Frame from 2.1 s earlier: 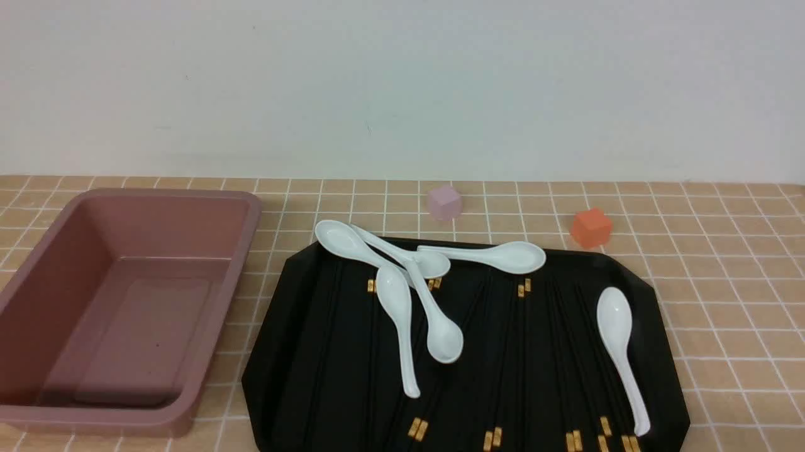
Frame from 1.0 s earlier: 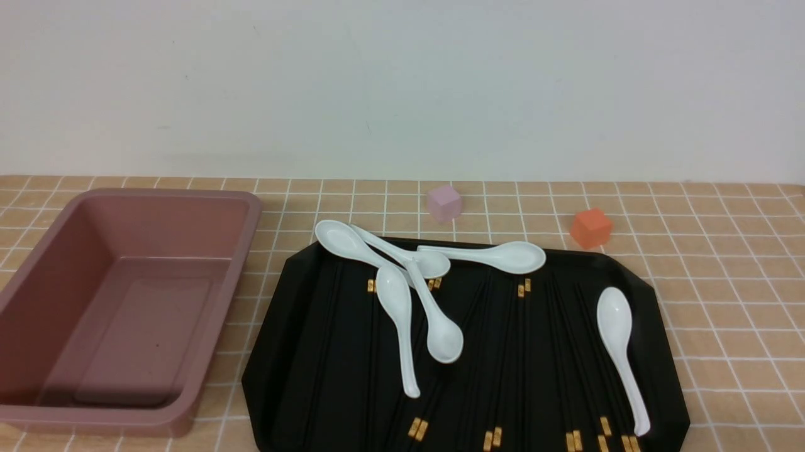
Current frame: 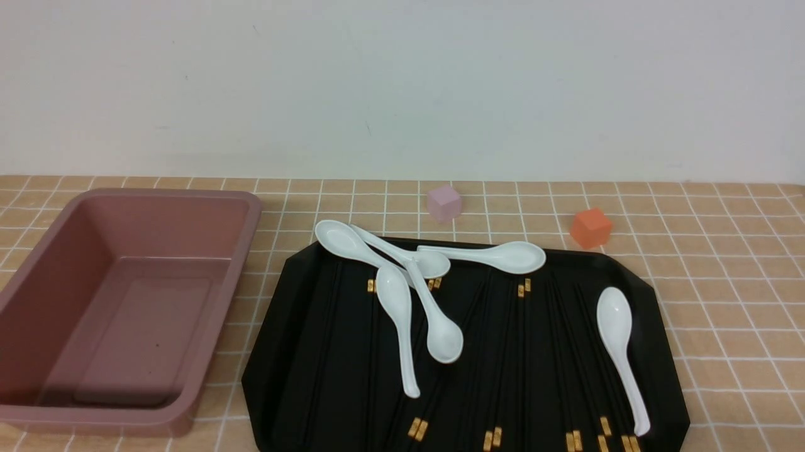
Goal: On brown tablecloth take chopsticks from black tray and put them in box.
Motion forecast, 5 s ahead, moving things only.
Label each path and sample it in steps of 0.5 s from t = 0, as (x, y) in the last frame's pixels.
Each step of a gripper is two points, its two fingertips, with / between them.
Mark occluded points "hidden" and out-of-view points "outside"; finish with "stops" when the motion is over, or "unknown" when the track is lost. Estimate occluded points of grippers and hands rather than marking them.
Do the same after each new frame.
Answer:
pair of black chopsticks: (324, 352) (324, 352) (324, 352) (324, 352) (324, 352) (324, 352) (324, 352) (327, 353) (332, 355) (299, 295) (134, 265)
robot's left gripper: outside (32, 443)/(19, 419) outside (258, 365)/(258, 365) (299, 344)/(304, 344) (309, 358)/(341, 357) (311, 367)/(343, 365) (323, 372)/(331, 372) (331, 375)/(340, 374) (313, 307)/(322, 305) (57, 231)/(68, 227)

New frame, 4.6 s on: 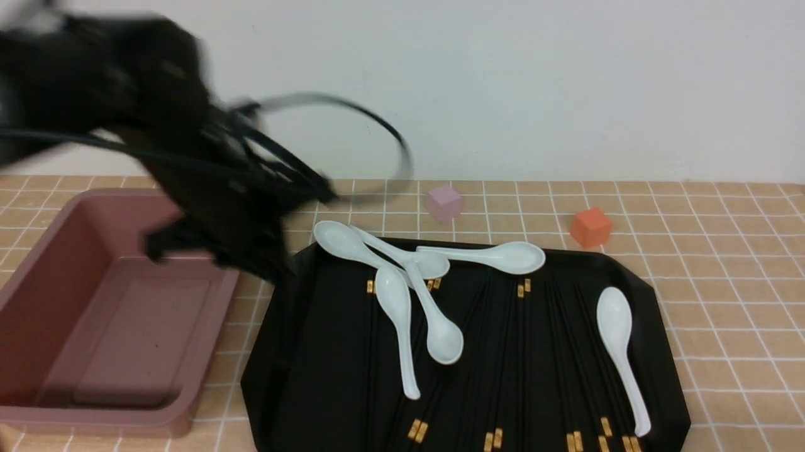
pair of black chopsticks: (283, 271) (96, 263) (78, 301) (100, 324) (113, 333) stops
robot's left gripper: (277, 273)/(287, 270) (51, 245)/(62, 242) (78, 313)/(89, 312) (44, 310)/(86, 308) (51, 256)/(51, 256) (131, 429)/(131, 429) (83, 417)/(83, 417) (15, 424)/(15, 424) outside outside outside

